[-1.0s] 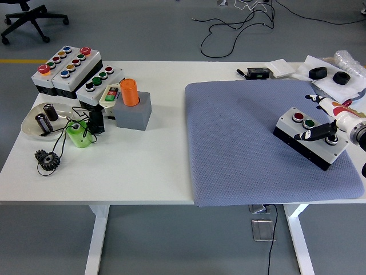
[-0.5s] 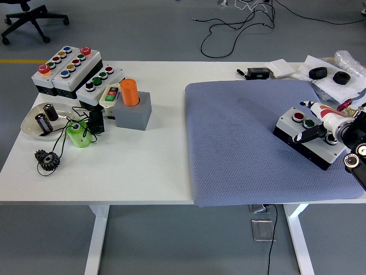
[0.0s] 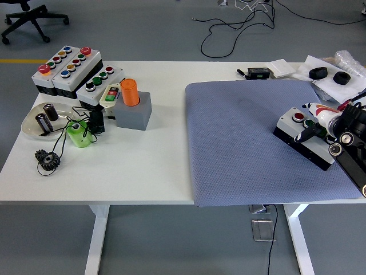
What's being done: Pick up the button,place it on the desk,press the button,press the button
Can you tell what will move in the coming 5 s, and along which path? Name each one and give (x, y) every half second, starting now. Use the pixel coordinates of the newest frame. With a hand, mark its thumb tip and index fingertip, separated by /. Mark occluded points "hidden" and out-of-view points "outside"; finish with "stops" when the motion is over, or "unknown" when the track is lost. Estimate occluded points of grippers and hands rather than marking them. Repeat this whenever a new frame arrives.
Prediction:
white and black four-button control box: (311, 138) (315, 138) (311, 130) (285, 133) (269, 151) (272, 155) (277, 156) stops
five-fingered robot hand: (295, 141)/(303, 107) (301, 148)/(314, 115) (300, 144)/(308, 107) (278, 151)/(273, 112) (265, 168)/(253, 131) (269, 172)/(256, 136) (270, 171)/(260, 133) (266, 166)/(258, 123) (264, 148)/(260, 102) (266, 154)/(266, 127) (269, 163)/(270, 143)

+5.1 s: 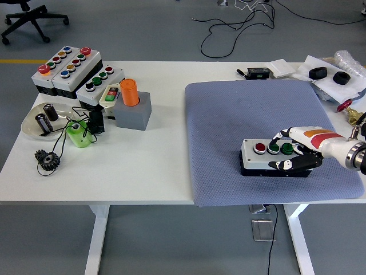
five-fingered robot hand: (269, 164)/(271, 145) (271, 169)/(274, 147) (267, 164)/(270, 144) (263, 162)/(266, 143) (261, 167)/(264, 148) (260, 148)/(265, 129) (300, 87)/(301, 72) (341, 71)/(348, 54) (352, 86)/(357, 76) (356, 89)/(358, 78) outside

